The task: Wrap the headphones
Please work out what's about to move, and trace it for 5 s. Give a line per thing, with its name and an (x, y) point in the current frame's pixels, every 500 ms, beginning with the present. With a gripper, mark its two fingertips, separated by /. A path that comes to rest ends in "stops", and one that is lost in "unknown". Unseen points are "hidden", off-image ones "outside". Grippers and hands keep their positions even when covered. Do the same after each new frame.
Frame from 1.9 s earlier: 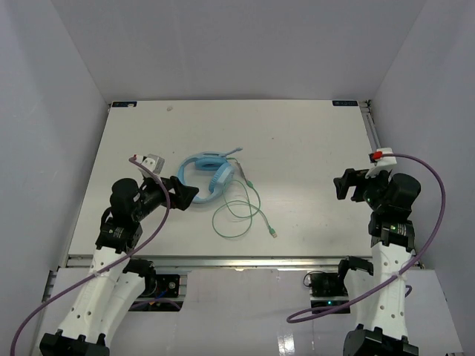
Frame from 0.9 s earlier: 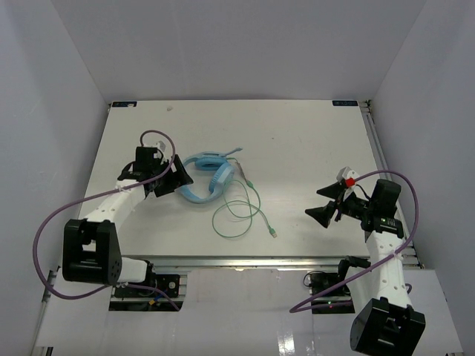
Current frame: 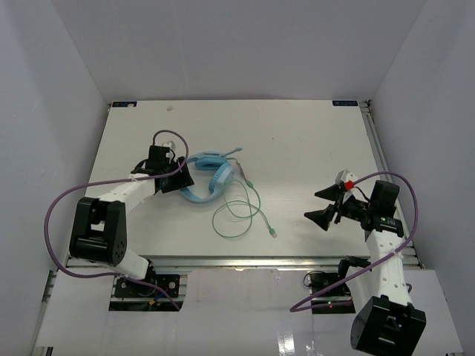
light blue headphones: (209, 175) (209, 175) (209, 175) (210, 177) (212, 169) (214, 149) (216, 122) (215, 107) (214, 95) (212, 87) (210, 85)
green headphone cable: (243, 205) (243, 205) (243, 205) (245, 207) (243, 203) (239, 195) (245, 181) (249, 164) (240, 150) (236, 142) (236, 144)
robot's left gripper: (177, 187)/(192, 183) (177, 185)/(190, 181) (177, 185)/(187, 183) (179, 185)/(184, 184) (179, 177)/(183, 176) (182, 157)/(186, 156) (186, 132)/(189, 131) (188, 124)/(191, 122) (191, 118)/(194, 115) (193, 112)/(195, 109) (192, 110)/(193, 108)
robot's right gripper: (304, 212)/(314, 194) (304, 213)/(314, 194) (304, 213)/(314, 194) (304, 214)/(313, 195) (299, 211)/(307, 190) (280, 186)/(288, 165) (265, 182)/(270, 163) (253, 183)/(251, 162) (243, 171)/(243, 148) (238, 166)/(238, 143) (243, 192)/(244, 168)

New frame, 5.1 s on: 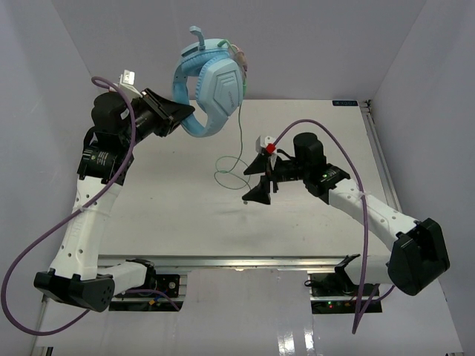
light blue headphones: (210, 85) (208, 84) (203, 80) (182, 65) (154, 50) (158, 62) (190, 86) (206, 101) (210, 105) (207, 102) (204, 96)
green headphone cable: (236, 145) (235, 142) (249, 142) (279, 126) (288, 123) (280, 135) (264, 159) (266, 178) (265, 184) (264, 183) (262, 180)
robot's left gripper: (192, 110)/(193, 107) (190, 110)/(192, 107) (182, 104)/(183, 101) (155, 88)/(158, 84) (121, 68)/(124, 65) (105, 74)/(109, 71) (166, 111)/(169, 108) (190, 126)/(192, 123) (198, 129)/(200, 127) (200, 125)/(201, 123) (199, 121)/(200, 118)
robot's right gripper: (242, 196)/(243, 173) (235, 184)/(235, 184) (265, 194)/(265, 194) (328, 180)/(328, 179) (353, 181)/(353, 181) (366, 180)/(366, 180) (330, 184)/(345, 172) (283, 182)/(292, 158) (254, 183)/(254, 161) (236, 181)/(237, 160) (225, 178)/(226, 166)

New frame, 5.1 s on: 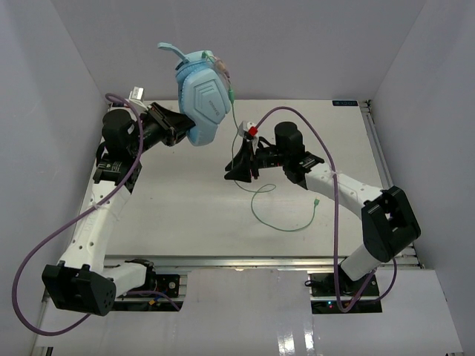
light blue headphones: (203, 96) (199, 102) (195, 118) (219, 149) (240, 170) (259, 193) (263, 177) (269, 156) (270, 131) (266, 111) (256, 99)
green headphone cable: (262, 179) (269, 180) (284, 180) (294, 176) (296, 174) (292, 176) (296, 181) (295, 173) (292, 160) (285, 156) (278, 154)
robot's left gripper: (199, 121)/(200, 118) (192, 122)/(193, 120) (164, 136)/(167, 134) (182, 154)/(185, 154) (206, 160)/(209, 161) (229, 170)/(232, 172) (231, 157)/(235, 159) (236, 142)/(239, 143) (233, 122)/(237, 122) (227, 109)/(230, 108) (214, 97)/(218, 97)
robot's right gripper: (224, 176)/(225, 168) (236, 173)/(236, 172) (290, 158)/(290, 157) (296, 119)/(296, 118) (280, 119)/(281, 118) (280, 123)/(280, 122) (282, 143)/(282, 143) (270, 159)/(273, 149) (264, 181)/(266, 167) (267, 194)/(266, 177) (271, 213)/(269, 194)

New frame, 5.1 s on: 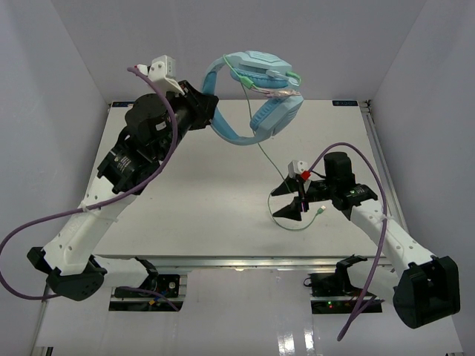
light blue headphones: (254, 96) (244, 93) (240, 102) (235, 120) (235, 121) (235, 119) (237, 118) (239, 116) (237, 114) (240, 128) (248, 150)
green headphone cable: (276, 154) (272, 154) (270, 161) (266, 171) (266, 174) (266, 174) (266, 173) (265, 171) (263, 166) (269, 168) (274, 172)
robot's left gripper: (212, 97)/(216, 97) (201, 97)/(205, 96) (200, 102)/(204, 101) (198, 113)/(201, 113) (198, 112)/(201, 111) (199, 110)/(202, 110) (203, 113)/(207, 113) (204, 115)/(208, 115) (198, 121)/(201, 119) (199, 134)/(203, 133) (212, 151)/(216, 151)
robot's right gripper: (272, 214)/(271, 194) (275, 209)/(276, 196) (276, 217)/(273, 198) (276, 219)/(271, 200) (273, 216)/(271, 210) (273, 221)/(273, 220) (275, 226)/(275, 225) (277, 224)/(276, 224) (278, 211)/(278, 210) (284, 183)/(283, 182) (285, 167)/(285, 167)

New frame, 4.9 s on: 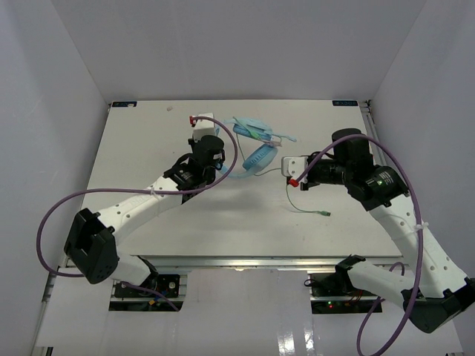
light blue headphones: (247, 146) (250, 161) (252, 170) (261, 184) (263, 186) (265, 174) (267, 161) (270, 143) (271, 133) (269, 127) (255, 118)
green headphone cable: (274, 171) (275, 178) (276, 181) (278, 193) (278, 194) (276, 178) (275, 162) (269, 144) (271, 135) (269, 133) (257, 133)
robot's left gripper: (207, 146)/(211, 145) (214, 157)/(217, 157) (219, 158)/(222, 159) (232, 166)/(235, 168) (234, 167)/(237, 169) (231, 165)/(234, 166) (230, 147)/(234, 148) (233, 130)/(236, 131) (235, 126)/(238, 126) (233, 123)/(236, 123) (221, 118)/(224, 118)
robot's right gripper: (285, 168)/(285, 167) (288, 165)/(288, 165) (289, 164)/(289, 163) (280, 163)/(280, 161) (278, 158)/(279, 148) (284, 160)/(290, 139) (278, 178)/(284, 156) (267, 179)/(272, 157) (242, 179)/(244, 157) (246, 194)/(245, 179) (245, 202)/(245, 201)

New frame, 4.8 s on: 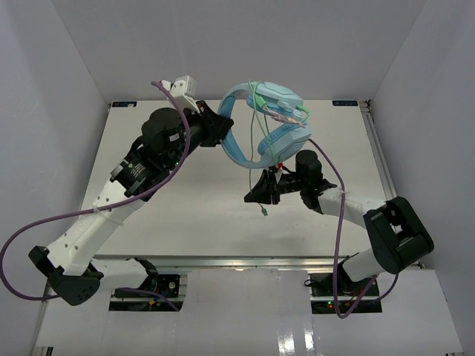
light blue headphones: (266, 124) (239, 113) (221, 123) (232, 150) (248, 181) (258, 200) (260, 204) (260, 204) (260, 204) (259, 201) (254, 197)
green headphone cable: (266, 135) (246, 130) (233, 134) (238, 150) (251, 180) (259, 200) (261, 203) (262, 203) (262, 203) (258, 199) (252, 195)
robot's left gripper: (229, 120)/(232, 120) (199, 118)/(203, 117) (179, 132)/(182, 130) (196, 149)/(200, 149) (216, 175)/(219, 175) (231, 191)/(234, 192) (233, 193)/(236, 194) (235, 192)/(238, 193) (234, 194)/(237, 194) (233, 192)/(235, 193) (227, 190)/(230, 190)
robot's right gripper: (244, 199)/(244, 198) (249, 202)/(249, 201) (263, 186)/(263, 186) (260, 172)/(260, 171) (251, 181)/(251, 180) (242, 193)/(242, 193) (247, 186)/(247, 186) (243, 188)/(243, 188) (254, 186)/(254, 183) (253, 189)/(254, 176) (254, 189)/(255, 175)

